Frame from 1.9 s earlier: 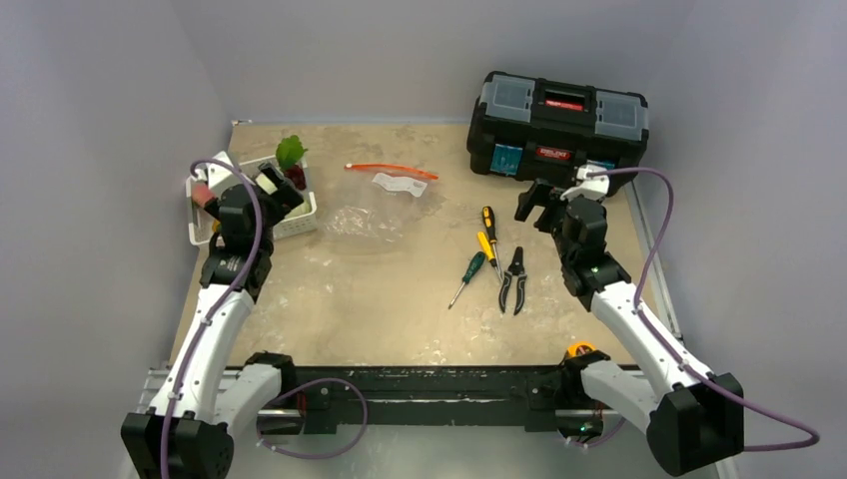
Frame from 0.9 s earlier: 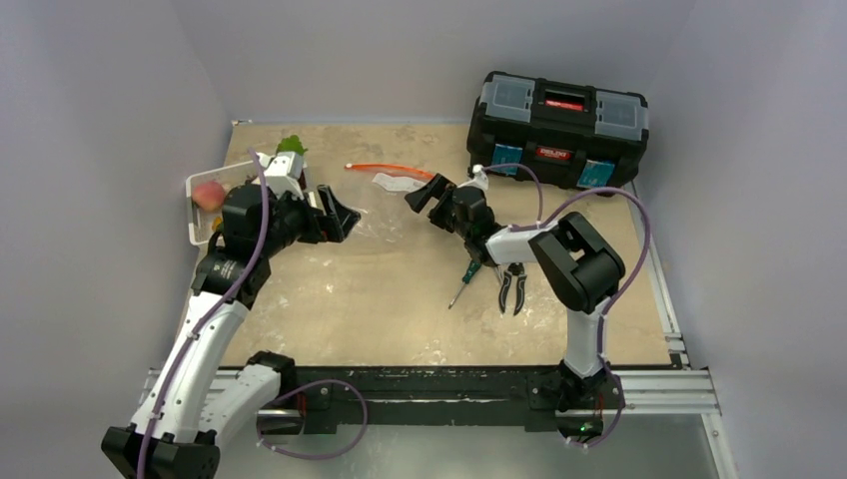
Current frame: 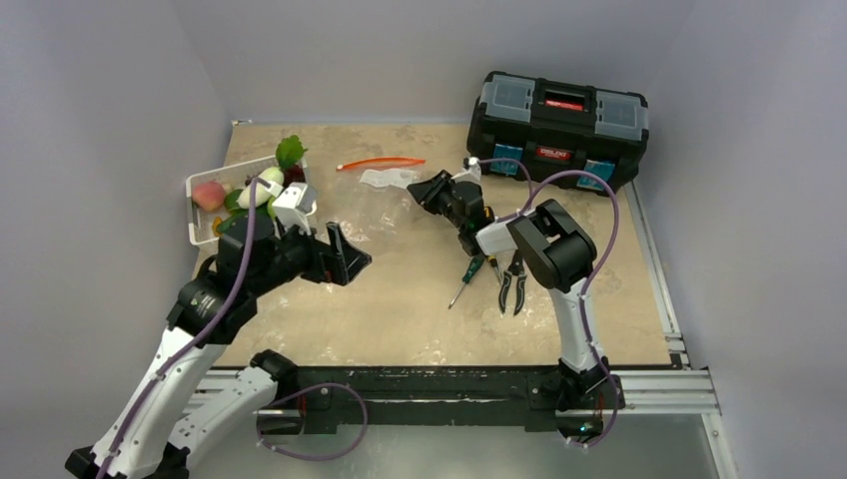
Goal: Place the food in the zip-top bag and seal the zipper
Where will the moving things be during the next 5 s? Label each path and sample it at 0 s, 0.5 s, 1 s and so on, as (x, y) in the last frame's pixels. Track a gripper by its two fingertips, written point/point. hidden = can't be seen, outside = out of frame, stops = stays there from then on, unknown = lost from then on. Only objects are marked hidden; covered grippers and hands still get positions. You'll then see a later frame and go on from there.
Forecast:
clear zip-top bag with orange zipper: (384, 201) (401, 183) (415, 186) (415, 198) (407, 202) (404, 210) (387, 229) (356, 237) (371, 253) stops
robot's left gripper: (335, 248)/(370, 256) (334, 263)/(368, 260) (335, 243)/(366, 222) (350, 224)/(368, 197) (359, 214)/(373, 188) (374, 218)/(385, 199) (380, 238)/(380, 237) (348, 237)/(349, 237) (373, 271)/(374, 271) (377, 267)/(378, 266) (375, 265)/(376, 264)
robot's right gripper: (408, 187)/(411, 189) (402, 175)/(403, 175) (409, 173)/(410, 172) (404, 215)/(405, 213) (411, 232)/(412, 230) (411, 237)/(411, 235) (411, 260)/(418, 254) (390, 233)/(421, 224) (383, 245)/(414, 246) (369, 250)/(404, 239) (391, 253)/(396, 251)

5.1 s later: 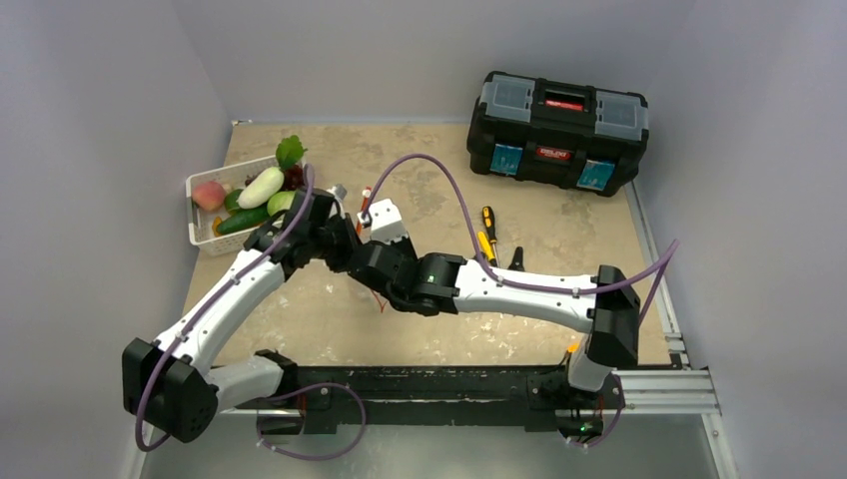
clear zip-top bag with orange zipper: (376, 254) (385, 230) (375, 230) (372, 231) (376, 233) (382, 229) (386, 230) (398, 222) (425, 206) (420, 222) (413, 240)
robot's left gripper: (374, 262)/(375, 262) (372, 246)/(374, 245) (383, 245)/(384, 245) (368, 251)/(378, 249) (374, 252)/(376, 252) (377, 256)/(378, 256) (380, 257)/(383, 256) (355, 254)/(384, 249) (329, 254)/(363, 247) (322, 261)/(360, 252) (308, 259)/(348, 245)
robot's right gripper: (394, 250)/(397, 249) (415, 216)/(417, 215) (395, 223)/(397, 222) (383, 227)/(385, 225) (384, 223)/(386, 222) (419, 188)/(422, 187) (421, 199)/(423, 197) (422, 198)/(424, 197) (445, 181)/(447, 180) (419, 203)/(421, 202) (391, 249)/(393, 247)

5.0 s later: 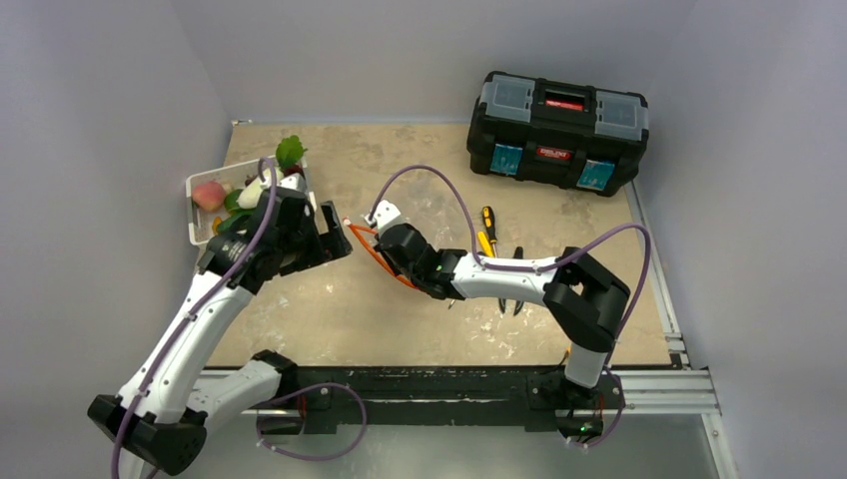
clear zip-top bag with orange zipper: (413, 239) (414, 245) (415, 245) (416, 245) (417, 245) (417, 245) (417, 245) (416, 244) (416, 244) (405, 249) (385, 255)
white radish with green leaves: (270, 175) (270, 175) hidden hidden hidden hidden (275, 177) (337, 214) (382, 245) (381, 250) (373, 266)
robot's left gripper: (309, 260)/(349, 247) (273, 205)/(316, 200) (261, 164)/(296, 172) (256, 160)/(286, 165) (265, 170)/(282, 175) (245, 169)/(261, 173) (258, 170)/(275, 163) (371, 236)/(382, 231) (377, 245)/(386, 241) (376, 225)/(384, 223) (374, 187)/(374, 187)
robot's right gripper: (391, 248)/(393, 247) (388, 257)/(389, 256) (392, 260)/(394, 259) (393, 256)/(395, 254) (393, 257)/(395, 256) (394, 257)/(395, 256) (394, 256)/(396, 255) (396, 257)/(398, 256) (393, 253)/(394, 252) (383, 252)/(384, 251) (372, 246)/(373, 246)

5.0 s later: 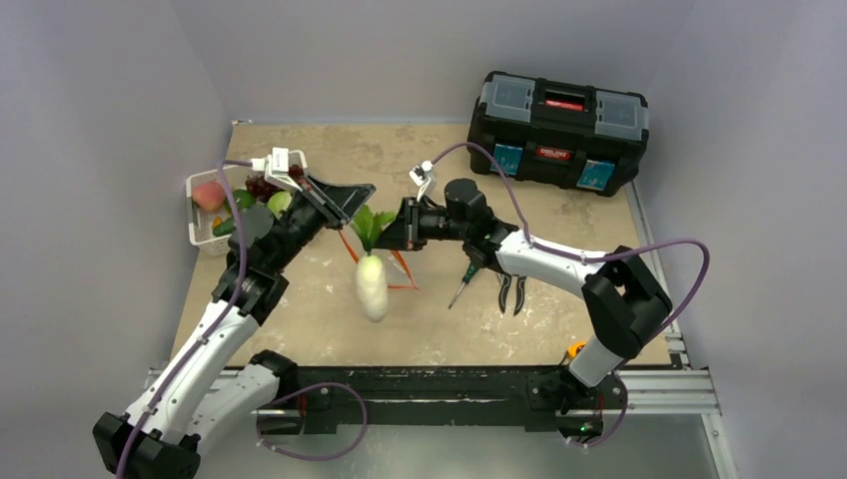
clear zip-top bag with orange zipper: (384, 255) (389, 225) (400, 209) (406, 211) (405, 214) (407, 224) (410, 239) (411, 247) stops
white radish with green leaves: (372, 267) (353, 332) (341, 369) (339, 374) (339, 378) (348, 365) (362, 342) (374, 324) (381, 314) (390, 298) (386, 283)
robot's left gripper: (371, 185)/(372, 185) (355, 252)/(370, 244) (357, 292)/(375, 282) (358, 320)/(383, 325) (357, 346)/(381, 354) (366, 339)/(386, 346) (378, 286)/(397, 294) (392, 296)/(406, 296) (394, 284)/(405, 276) (390, 270)/(401, 257) (384, 251)/(392, 236)
robot's right gripper: (372, 244)/(373, 244) (400, 192)/(402, 192) (416, 202)/(418, 202) (429, 208)/(431, 207) (427, 210)/(428, 209) (440, 207)/(442, 206) (420, 196)/(422, 195) (394, 252)/(396, 251) stops

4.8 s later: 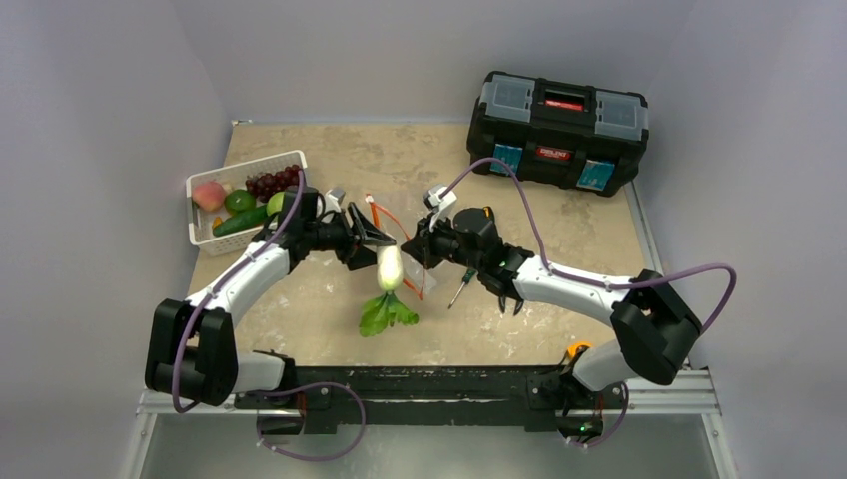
clear zip-top bag with orange zipper: (412, 245) (412, 247) (410, 250) (408, 258) (403, 260) (396, 254) (398, 252) (401, 251) (390, 218) (384, 228) (392, 232)
white radish with green leaves: (389, 287) (381, 277) (374, 270) (372, 272) (379, 269) (382, 266) (410, 275) (414, 275) (390, 251) (380, 258) (394, 254)
robot's left gripper: (385, 257)/(394, 242) (374, 241)/(384, 228) (366, 231)/(375, 218) (360, 245)/(369, 230) (368, 253)/(379, 241) (348, 242)/(371, 232) (342, 258)/(361, 250) (375, 257)/(378, 255) (369, 227)/(370, 227) (380, 235)/(381, 235) (383, 236)/(384, 235)
robot's right gripper: (400, 249)/(401, 248) (389, 257)/(390, 256) (371, 261)/(372, 260) (365, 267)/(366, 267) (378, 246)/(379, 246) (383, 243)/(384, 243) (384, 245)/(384, 245) (389, 243)/(390, 243) (415, 197)/(417, 196) (400, 222)/(402, 221) (402, 213)/(404, 212)

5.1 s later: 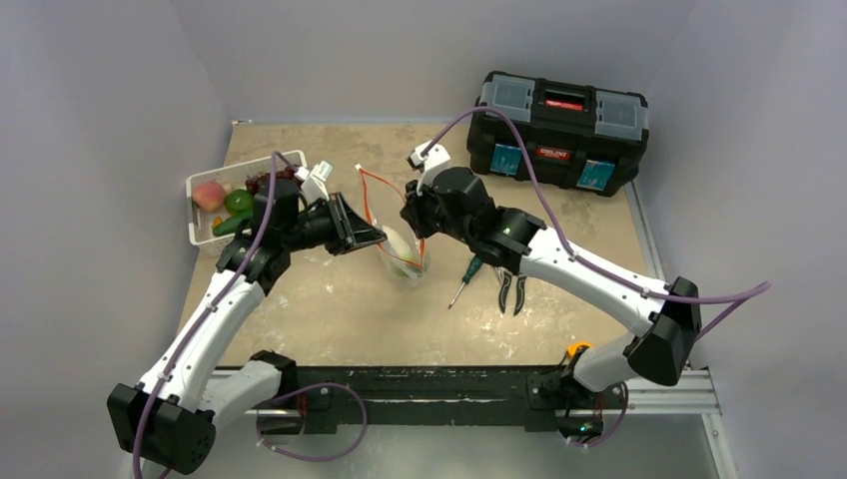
clear zip-top bag with orange zipper: (396, 232) (417, 229) (414, 235) (413, 236) (409, 239) stops
white radish with green leaves: (401, 251) (423, 247) (418, 255) (417, 257) (413, 261) stops
robot's left gripper: (382, 236)/(385, 235) (341, 240)/(359, 236) (305, 218)/(328, 208) (268, 186)/(292, 165) (263, 197)/(288, 177) (270, 207)/(295, 189) (268, 214)/(289, 197) (267, 215)/(286, 200) (257, 216)/(282, 196) (274, 219)/(300, 196) (284, 209)/(287, 207)
robot's right gripper: (403, 211)/(405, 210) (417, 216)/(419, 215) (418, 222)/(420, 221) (416, 222)/(418, 221) (413, 226)/(415, 225) (411, 227)/(413, 226) (408, 229)/(410, 228) stops

